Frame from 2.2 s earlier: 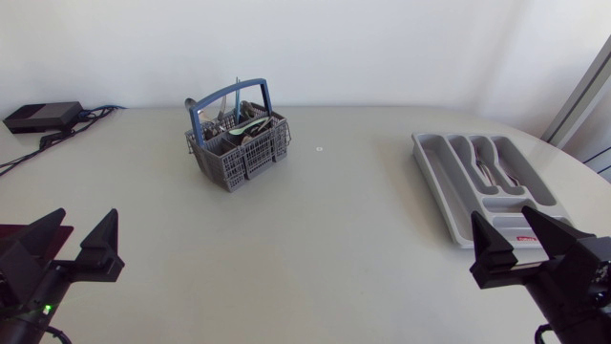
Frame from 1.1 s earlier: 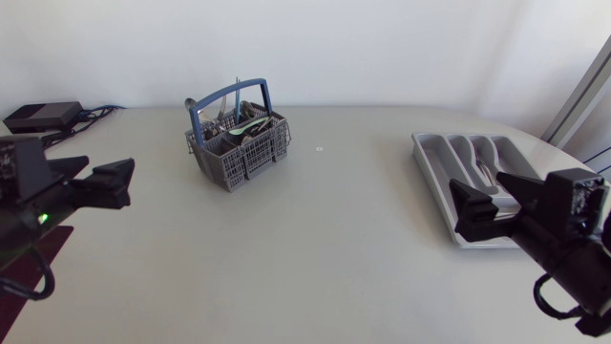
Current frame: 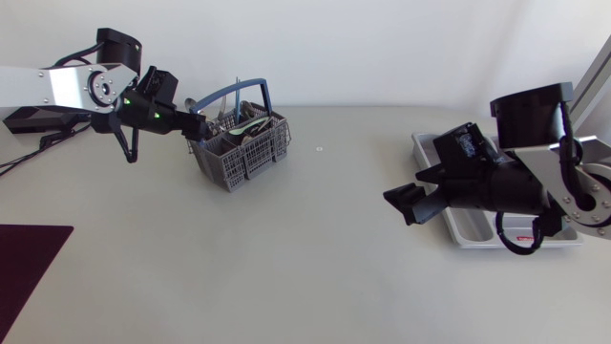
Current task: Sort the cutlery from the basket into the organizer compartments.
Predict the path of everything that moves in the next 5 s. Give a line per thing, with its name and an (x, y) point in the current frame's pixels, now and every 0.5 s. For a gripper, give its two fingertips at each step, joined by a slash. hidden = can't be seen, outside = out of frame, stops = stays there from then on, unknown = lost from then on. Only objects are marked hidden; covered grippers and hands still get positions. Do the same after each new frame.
gray cutlery basket with blue handle: (239, 142) (237, 146) (236, 168) (234, 200) (231, 213) (229, 212) (234, 210) (247, 208) (268, 209) (273, 209) (273, 209)
light green plastic spoon: (248, 126) (246, 130) (247, 152) (248, 185) (246, 198) (244, 198) (250, 195) (264, 196) (286, 203) (291, 204) (291, 204)
metal teaspoon: (259, 127) (257, 131) (259, 153) (264, 188) (263, 202) (261, 203) (265, 201) (278, 203) (297, 214) (302, 216) (302, 216)
white plastic utensil: (278, 129) (276, 132) (280, 154) (286, 187) (285, 201) (283, 202) (287, 201) (299, 206) (318, 221) (323, 225) (323, 225)
robot's left gripper: (186, 131)/(213, 138) (205, 134)/(210, 135) (183, 167)/(189, 169) (177, 205)/(189, 214) (136, 205)/(152, 217) (148, 231)/(152, 234) (172, 230)/(173, 231) (192, 219)/(192, 219) (221, 208)/(222, 208) (199, 188)/(203, 191) (202, 182)/(211, 194)
robot's right gripper: (380, 198)/(415, 178) (367, 203)/(399, 181) (364, 203)/(397, 180) (360, 204)/(393, 179) (343, 199)/(373, 177) (326, 189)/(345, 175) (298, 179)/(300, 177) (301, 190)/(302, 189) (331, 217)/(332, 216) (348, 202)/(355, 196) (333, 208)/(349, 185)

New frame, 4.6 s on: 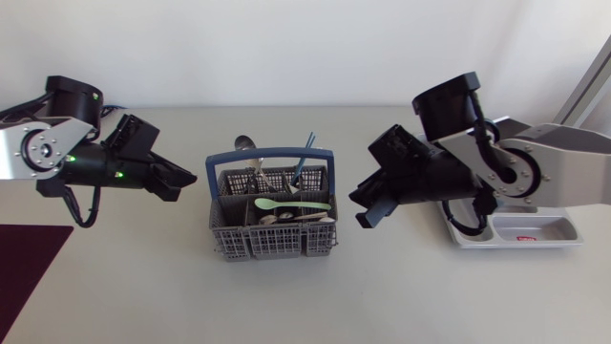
light green plastic spoon: (291, 204) (291, 204) (291, 204) (291, 204) (291, 202) (290, 200) (286, 195) (287, 210) (285, 197) (340, 201) (410, 211)
robot's left gripper: (192, 181)/(198, 185) (209, 188)/(217, 201) (223, 201)/(230, 217) (225, 202)/(232, 218) (226, 205)/(233, 221) (226, 211)/(233, 227) (226, 213)/(232, 229) (231, 211)/(238, 228) (233, 212)/(240, 228) (235, 211)/(242, 228) (242, 214)/(249, 231)
robot's right gripper: (350, 199)/(360, 189) (325, 215)/(340, 190) (304, 222)/(318, 198) (300, 214)/(313, 191) (294, 214)/(306, 190) (297, 202)/(302, 190) (302, 199)/(303, 197) (300, 216)/(300, 214) (303, 205)/(304, 203) (343, 203)/(344, 201) (428, 208)/(429, 205)

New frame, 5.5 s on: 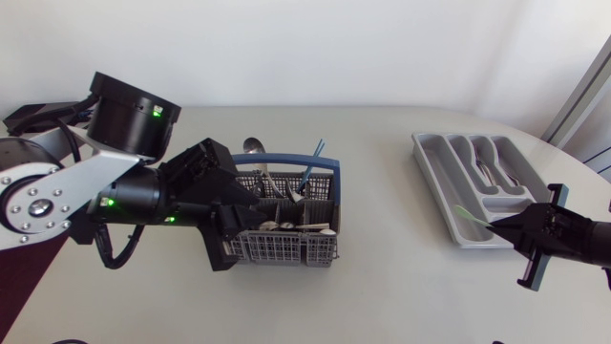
light green plastic spoon: (480, 222) (522, 222) (527, 225) (523, 231) stops
robot's left gripper: (259, 210)/(266, 227) (272, 212)/(278, 229) (275, 216)/(282, 233) (275, 216)/(282, 232) (268, 211)/(275, 228) (247, 216)/(254, 232) (249, 225)/(255, 241) (250, 226)/(257, 242) (254, 228)/(260, 245) stops
robot's right gripper: (485, 230)/(486, 228) (527, 227)/(527, 225) (532, 229)/(532, 228) (535, 236)/(536, 219) (493, 212)/(499, 185) (406, 227)/(413, 195) (336, 239)/(347, 209) (322, 231)/(332, 210) (316, 230)/(327, 212) (311, 232)/(321, 214) (304, 239)/(310, 217)

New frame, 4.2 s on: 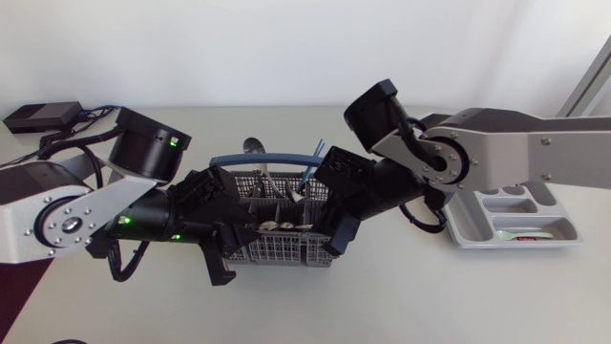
gray cutlery basket with blue handle: (274, 215) (270, 217) (265, 219) (262, 223) (265, 226) (269, 228) stops
metal teaspoon: (304, 226) (299, 229) (295, 231) (294, 231) (296, 226) (300, 220) (344, 225) (417, 238) (483, 245) (510, 231) (521, 227)
robot's left gripper: (254, 228)/(260, 245) (255, 229)/(261, 245) (255, 229)/(261, 245) (255, 229)/(261, 245) (254, 227)/(260, 243) (244, 219)/(251, 237) (241, 216)/(248, 234) (249, 224)/(256, 242) (268, 229)/(273, 249) (280, 237)/(284, 257) (284, 240)/(288, 259)
robot's right gripper: (313, 233)/(323, 214) (311, 233)/(320, 213) (302, 241)/(307, 220) (301, 241)/(302, 236) (310, 245)/(310, 245) (314, 226)/(314, 226) (389, 252)/(389, 252) (463, 263)/(463, 263) (503, 256)/(503, 256) (534, 243)/(534, 243) (541, 236)/(541, 236)

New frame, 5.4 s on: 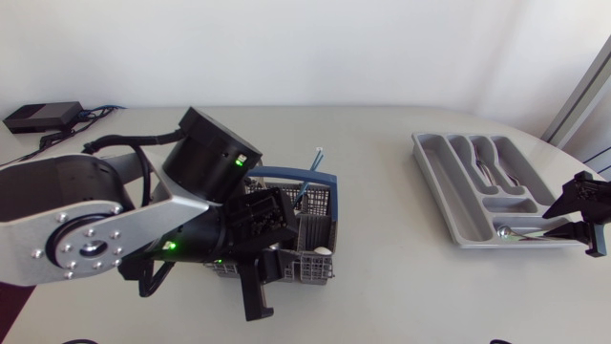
gray cutlery basket with blue handle: (270, 229) (270, 229) (270, 229) (270, 229) (270, 229) (269, 225) (257, 211) stops
white plastic utensil: (320, 253) (320, 253) hidden hidden hidden (322, 246) (309, 232) hidden hidden hidden hidden
robot's left gripper: (289, 245)/(293, 266) (308, 244)/(312, 265) (315, 242)/(320, 263) (319, 248)/(323, 268) (312, 245)/(315, 264) (307, 237)/(310, 255) (289, 220)/(293, 236) (290, 226)/(293, 243) (300, 221)/(303, 239) (300, 222)/(303, 239) (302, 215)/(305, 232)
robot's right gripper: (543, 238)/(542, 219) (514, 248)/(516, 212) (476, 271)/(478, 230) (451, 281)/(453, 237) (397, 289)/(399, 240) (358, 313)/(359, 258) (334, 318)/(334, 267) (331, 312)/(332, 262) stops

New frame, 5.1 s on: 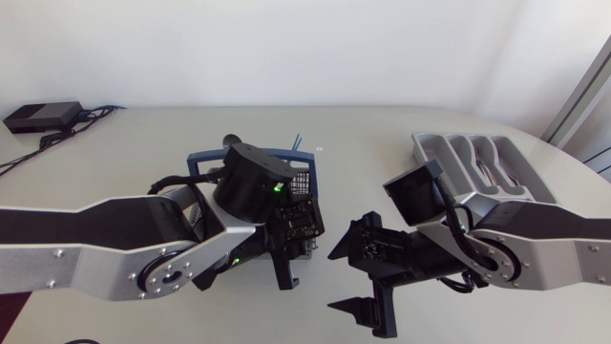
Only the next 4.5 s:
white plastic utensil: hidden hidden hidden hidden (301, 198) (305, 195) (315, 193) (322, 187) (324, 181) (324, 180)
robot's left gripper: (302, 215)/(305, 231) (304, 213)/(306, 228) (306, 216)/(307, 225) (307, 221)/(307, 222) (306, 197)/(306, 198) (298, 185)/(298, 185) (317, 172)/(317, 172) (314, 151)/(314, 151) stops
robot's right gripper: (328, 310)/(330, 260) (330, 313)/(331, 263) (329, 312)/(331, 262) (329, 311)/(330, 261) (329, 312)/(331, 262) (337, 251)/(355, 202) (335, 207)/(362, 172) (326, 185)/(353, 158) (310, 170)/(330, 153) (308, 169)/(313, 165)

